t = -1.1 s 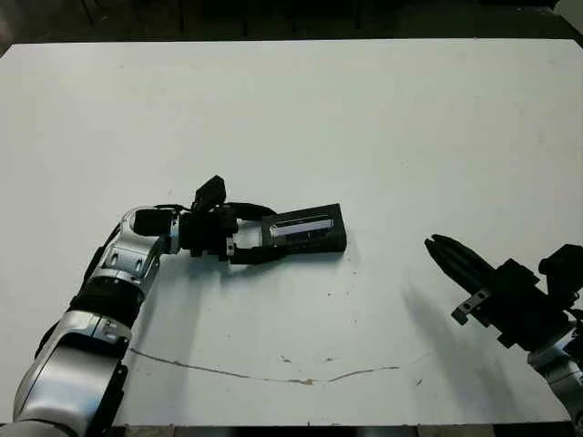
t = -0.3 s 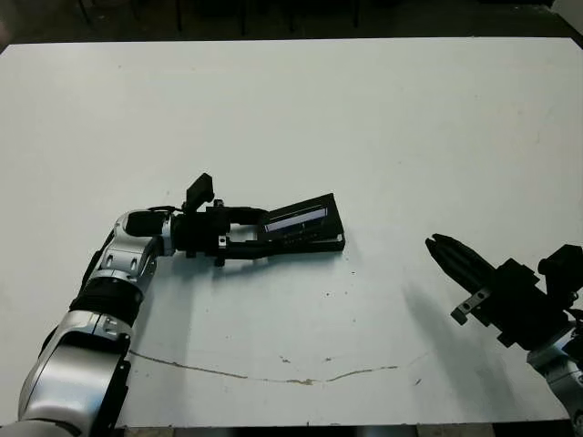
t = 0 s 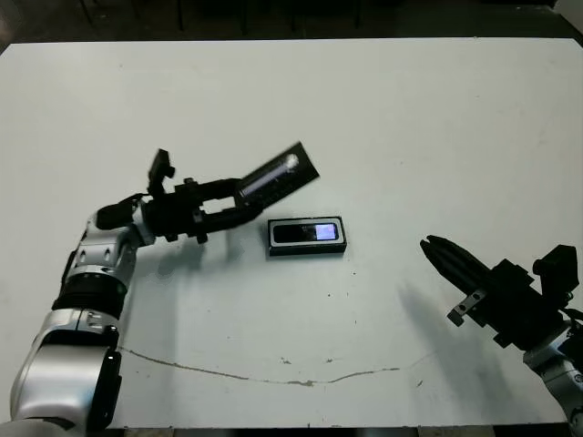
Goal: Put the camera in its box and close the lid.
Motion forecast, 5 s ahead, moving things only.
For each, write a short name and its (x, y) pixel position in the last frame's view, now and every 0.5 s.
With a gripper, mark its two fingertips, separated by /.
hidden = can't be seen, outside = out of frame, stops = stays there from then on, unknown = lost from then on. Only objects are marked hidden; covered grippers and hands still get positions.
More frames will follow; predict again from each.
black box lid: (276, 178) (272, 185) (275, 198) (279, 213) (282, 220) (285, 222) (291, 223) (304, 223) (308, 227) (310, 231) (307, 234)
left gripper: (251, 184)/(263, 208) (248, 191)/(260, 215) (251, 199)/(263, 226) (255, 211)/(267, 240) (258, 218)/(270, 249) (262, 221)/(273, 253) (267, 223)/(278, 256) (279, 220)/(290, 254) (288, 219)/(295, 255) (297, 218)/(299, 258) (275, 208)/(280, 259)

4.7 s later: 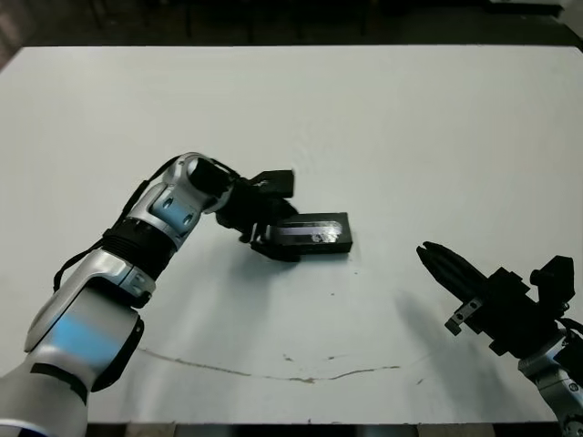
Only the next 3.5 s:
left gripper: (301, 218)/(301, 259) (259, 202)/(266, 259) (155, 221)/(165, 283) (213, 114)/(254, 150) (274, 147)/(301, 163) (321, 205)/(328, 206) (232, 166)/(240, 167) (121, 106)/(130, 106)
right gripper: (416, 248)/(424, 242) (416, 249)/(424, 244) (416, 250)/(424, 245) (425, 235)/(433, 231) (428, 232)/(436, 229) stops

